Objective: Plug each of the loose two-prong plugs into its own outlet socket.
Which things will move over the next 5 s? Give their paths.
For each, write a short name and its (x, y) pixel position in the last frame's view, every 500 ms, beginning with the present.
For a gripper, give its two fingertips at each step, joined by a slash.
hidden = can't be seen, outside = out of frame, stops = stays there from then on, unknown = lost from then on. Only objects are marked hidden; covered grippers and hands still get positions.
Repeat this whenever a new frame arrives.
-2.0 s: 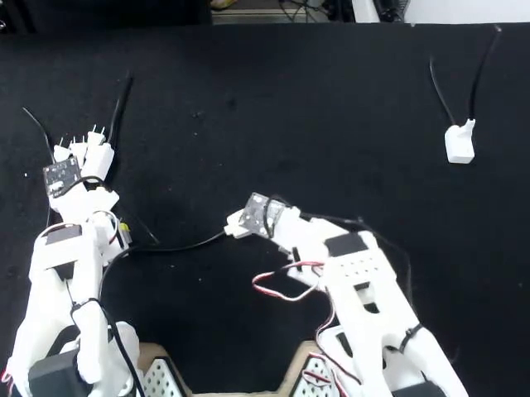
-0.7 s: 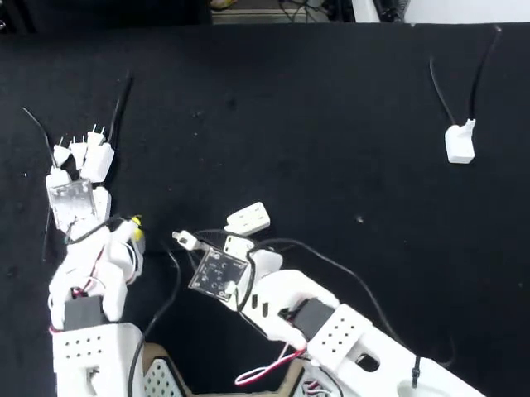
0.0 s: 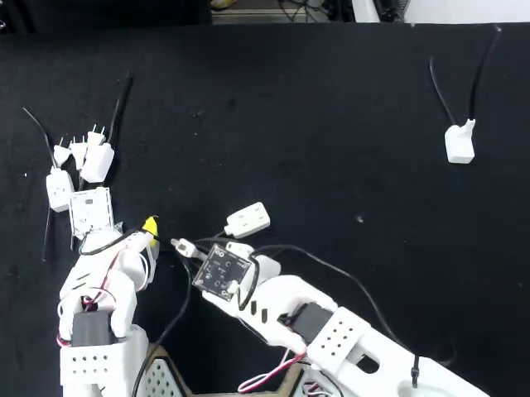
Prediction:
white two-prong plug with black cord: (188, 249) (191, 252) (194, 255) (196, 257) (196, 257) (196, 257) (192, 253) (190, 252) (188, 251) (190, 252) (200, 261)
left gripper: (124, 221)/(155, 216) (134, 220)/(166, 217) (154, 210)/(186, 210) (163, 206)/(194, 208) (163, 205)/(194, 208) (162, 205)/(193, 207) (156, 204)/(185, 205) (153, 203)/(182, 203) (150, 201)/(180, 200) (143, 200)/(173, 199) (130, 203)/(159, 200)
right gripper: (185, 256)/(193, 242) (188, 259)/(196, 246) (191, 262)/(199, 248) (192, 263)/(201, 249) (193, 264)/(201, 250) (192, 263)/(201, 249) (189, 260)/(197, 246) (187, 259)/(195, 245) (185, 258)/(193, 244) (184, 256)/(193, 239) (184, 250)/(193, 234)

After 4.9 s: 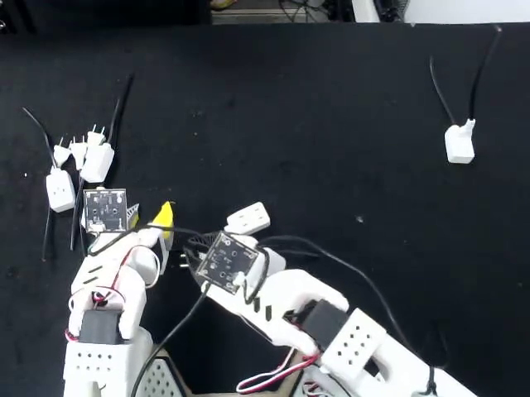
left gripper: (139, 203)/(169, 201) (91, 201)/(118, 194) (84, 202)/(111, 195) (76, 203)/(103, 195) (76, 203)/(102, 195) (75, 203)/(102, 195) (75, 203)/(102, 195) (75, 203)/(102, 195) (75, 203)/(102, 195) (77, 203)/(104, 195) (97, 203)/(125, 195)
right gripper: (182, 251)/(191, 237) (189, 246)/(202, 224) (190, 258)/(202, 234) (192, 270)/(201, 245) (193, 272)/(201, 247) (199, 272)/(207, 248) (198, 269)/(208, 248) (199, 269)/(208, 251) (202, 269)/(208, 253) (203, 268)/(208, 255) (197, 265)/(203, 252)

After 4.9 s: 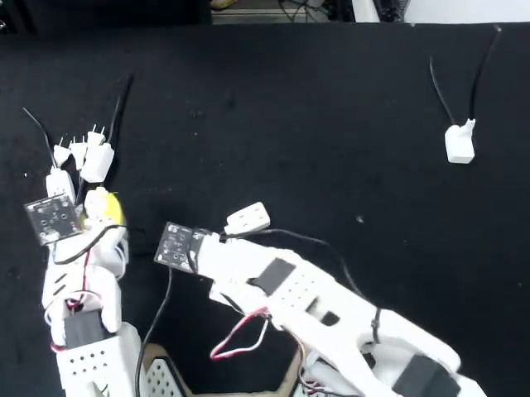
left gripper: (84, 202)/(112, 193) (148, 206)/(178, 206) (150, 207)/(180, 206) (153, 208)/(182, 206) (155, 209)/(185, 207) (154, 208)/(184, 206) (154, 208)/(184, 205) (154, 207)/(184, 205) (154, 207)/(184, 204) (154, 206)/(184, 204) (146, 207)/(176, 203)
right gripper: (200, 267)/(206, 254) (184, 256)/(191, 243) (185, 255)/(193, 243) (186, 254)/(194, 243) (186, 254)/(195, 242) (190, 256)/(199, 244) (193, 257)/(203, 246) (193, 257)/(203, 246) (193, 257)/(203, 246) (193, 257)/(203, 245) (200, 252)/(211, 240)

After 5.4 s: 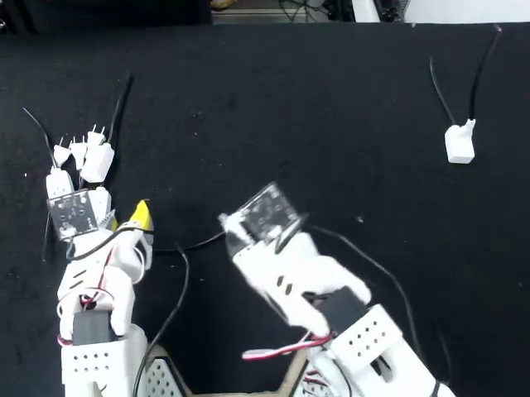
white two-prong plug with black cord: (234, 227) (267, 198) hidden hidden (269, 204) (272, 203) (272, 203) (267, 197) (265, 197) (266, 203) (266, 203)
left gripper: (115, 209)/(144, 200) (94, 213)/(124, 201) (95, 214)/(125, 203) (99, 217)/(127, 209) stops
right gripper: (228, 232)/(241, 221) (261, 198)/(275, 189) (266, 181)/(280, 173) (265, 186)/(278, 179) (264, 201)/(277, 195) (267, 205)/(280, 199) (267, 205)/(280, 199) (261, 199)/(274, 194) (258, 199)/(272, 194) (259, 205)/(272, 198) (259, 205)/(272, 198)

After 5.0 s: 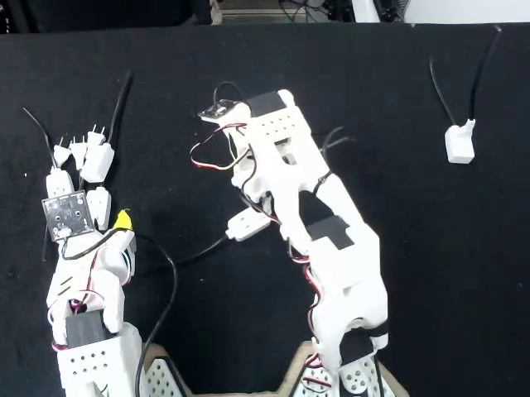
white two-prong plug with black cord: (266, 203) (266, 203) (261, 209) (256, 216) (256, 214) (255, 213) (253, 213) (253, 213) hidden hidden hidden
right gripper: (259, 205)/(272, 198) (259, 206)/(272, 199) (255, 211)/(268, 204) (249, 218)/(262, 211) (249, 218)/(263, 210) (247, 216)/(260, 208) (246, 216)/(259, 208) (245, 217)/(258, 208) (245, 217)/(260, 207) (242, 216)/(261, 204) (234, 206)/(256, 192)

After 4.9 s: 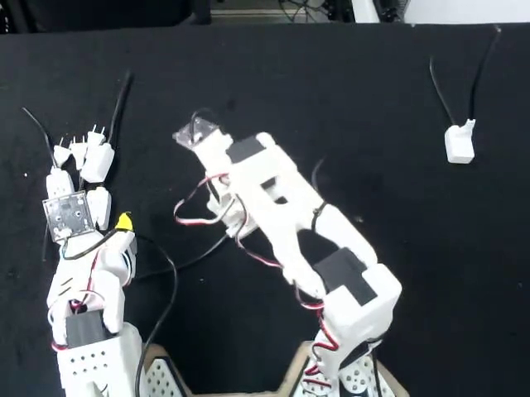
white outlet socket with black cord: (248, 221) (248, 221) hidden hidden hidden hidden (239, 219) (247, 221) (298, 224) (308, 227) (318, 229)
white two-prong plug with black cord: hidden (257, 210) (256, 209) (255, 208) (253, 206) (248, 201) (242, 197) (238, 197) hidden hidden hidden
right gripper: (238, 215)/(259, 201) (220, 171)/(243, 156) (231, 195)/(246, 175) (242, 218)/(249, 193) (251, 236)/(250, 208) (249, 232)/(244, 208) (247, 229)/(238, 209) (251, 231)/(248, 211) (295, 233)/(304, 213) (303, 236)/(315, 217) (311, 235)/(327, 213)

